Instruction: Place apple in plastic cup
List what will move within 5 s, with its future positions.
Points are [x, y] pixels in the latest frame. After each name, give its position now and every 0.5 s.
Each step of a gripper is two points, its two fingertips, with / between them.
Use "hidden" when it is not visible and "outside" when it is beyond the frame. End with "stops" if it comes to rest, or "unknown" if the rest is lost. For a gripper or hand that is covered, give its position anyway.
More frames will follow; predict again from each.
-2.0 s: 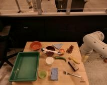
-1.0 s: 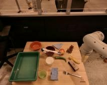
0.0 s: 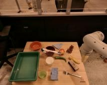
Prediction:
robot's right gripper: [83, 61]/[80, 50] [83, 61]/[76, 51] [80, 58]/[70, 50] [73, 58]/[63, 52] [68, 57]/[58, 52] [67, 57]/[57, 52] [69, 56]/[59, 51] [70, 54]/[59, 50] [68, 53]/[59, 50] [68, 52]/[59, 49] [68, 52]/[58, 50]

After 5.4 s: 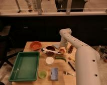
red-yellow apple: [62, 52] [62, 52] [62, 52] [62, 52] [61, 51] [61, 51] [61, 51] [61, 51] [61, 50] [62, 49] [62, 48]
robot's right gripper: [67, 53]/[58, 50] [67, 53]/[57, 51] [66, 53]/[57, 50] [66, 53]/[57, 50] [65, 52]/[56, 50] [63, 52]/[58, 51] [62, 52]/[59, 51] [62, 52]/[59, 51] [62, 50]/[59, 50] [63, 49]/[59, 48] [63, 48]/[59, 48]

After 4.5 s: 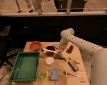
red-yellow apple: [62, 49] [62, 48] [59, 49] [57, 50] [55, 52] [54, 54] [52, 56] [50, 60] [46, 64] [44, 66] [43, 68]
robot's right gripper: [63, 49]/[59, 48] [63, 48]/[59, 48] [60, 49]/[56, 48] [58, 51]/[54, 50] [58, 51]/[54, 50] [58, 51]/[54, 50] [54, 56]/[50, 55] [52, 60]/[48, 60] [47, 64]/[42, 65] [46, 65]/[41, 65] [46, 67]/[41, 67]

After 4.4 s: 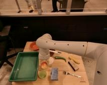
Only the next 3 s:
red-yellow apple: [44, 65] [43, 67] [42, 69] [41, 71] [41, 71] [42, 72] [42, 73]
robot's right gripper: [46, 65]/[41, 65] [46, 66]/[42, 66] [45, 68]/[40, 69] [43, 71]/[38, 71] [43, 73]/[38, 73] [44, 73]/[38, 73] [48, 72]/[34, 73]

